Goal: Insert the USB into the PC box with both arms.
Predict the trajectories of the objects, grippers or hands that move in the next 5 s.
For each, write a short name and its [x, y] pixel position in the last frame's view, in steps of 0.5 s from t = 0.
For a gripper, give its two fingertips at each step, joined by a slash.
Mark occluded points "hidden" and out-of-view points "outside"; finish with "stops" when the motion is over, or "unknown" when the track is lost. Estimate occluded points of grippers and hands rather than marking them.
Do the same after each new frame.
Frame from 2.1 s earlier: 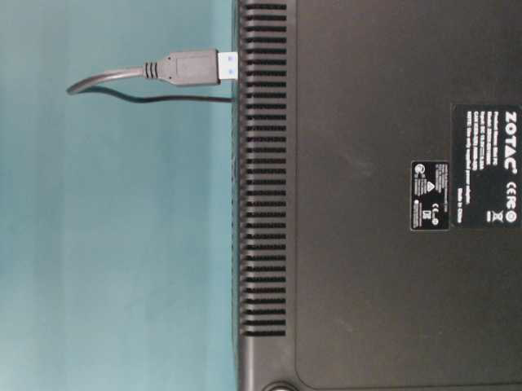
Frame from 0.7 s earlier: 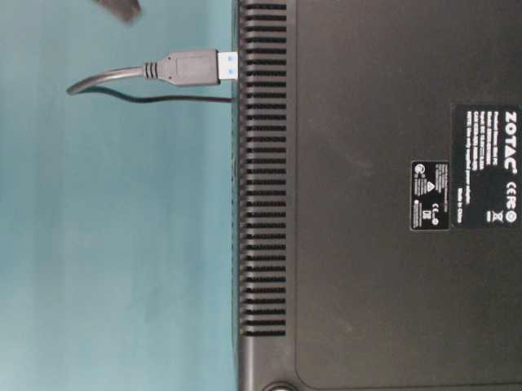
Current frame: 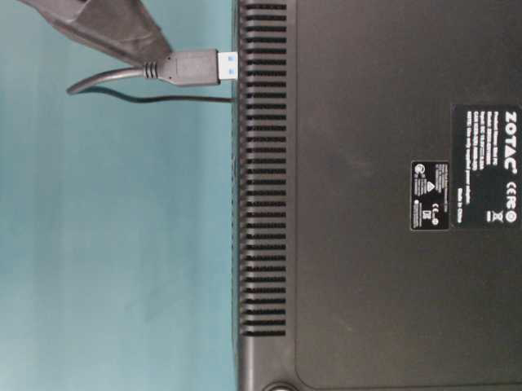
black USB plug: [193, 68] [193, 68] [193, 68] [192, 70] [154, 104] [162, 152] [176, 167] [185, 178] [185, 176] [192, 170] [200, 169]
black robot gripper: [166, 52]/[166, 65] [173, 55]/[176, 73] [180, 57]/[186, 81] [198, 69]/[193, 74] [153, 106]/[150, 108] [168, 152]/[164, 153] [185, 169]/[181, 169] [195, 181]/[191, 178] [196, 179]/[192, 176] [211, 174]/[205, 171] [218, 172]/[211, 170]

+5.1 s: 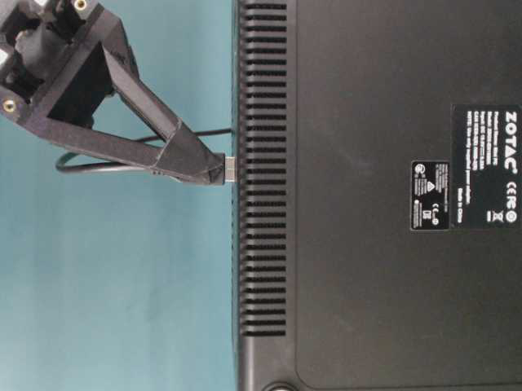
black robot gripper: [219, 172]/[212, 169] [225, 172]/[210, 168] [225, 171]/[203, 166] [198, 165]/[179, 161] [186, 172]/[176, 169] [176, 176]/[174, 174] [178, 174]/[176, 171] [180, 171]/[179, 169] [181, 170]/[181, 168] [182, 173]/[182, 171] [184, 178]/[184, 175]

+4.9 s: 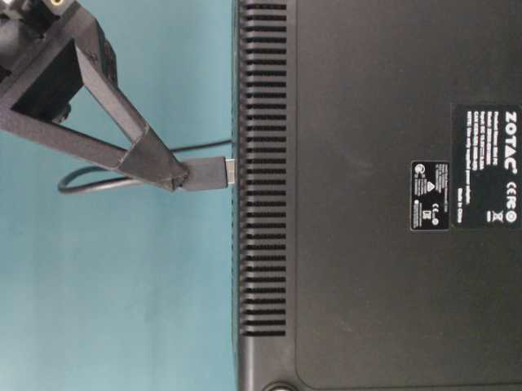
black robot gripper: [184, 178]/[184, 175] [184, 177]/[185, 174] [185, 177]/[186, 173] [187, 177]/[189, 173] [190, 178]/[191, 173] [190, 178]/[191, 173] [189, 179]/[191, 173] [188, 179]/[190, 173] [192, 177]/[193, 172] [196, 174]/[197, 170] [201, 178]/[201, 173]

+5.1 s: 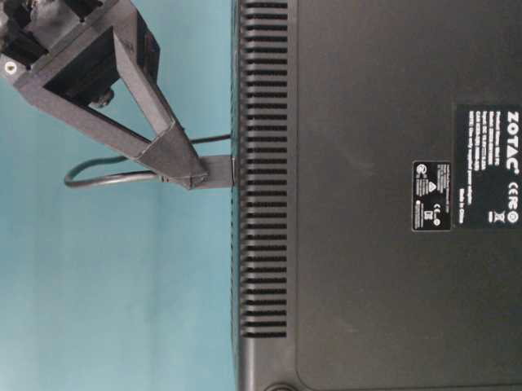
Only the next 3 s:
black robot gripper: [202, 179]/[201, 173] [206, 175]/[205, 170] [216, 174]/[208, 167] [229, 159]/[210, 150] [207, 129]/[189, 125] [151, 107]/[139, 106] [118, 94]/[110, 95]

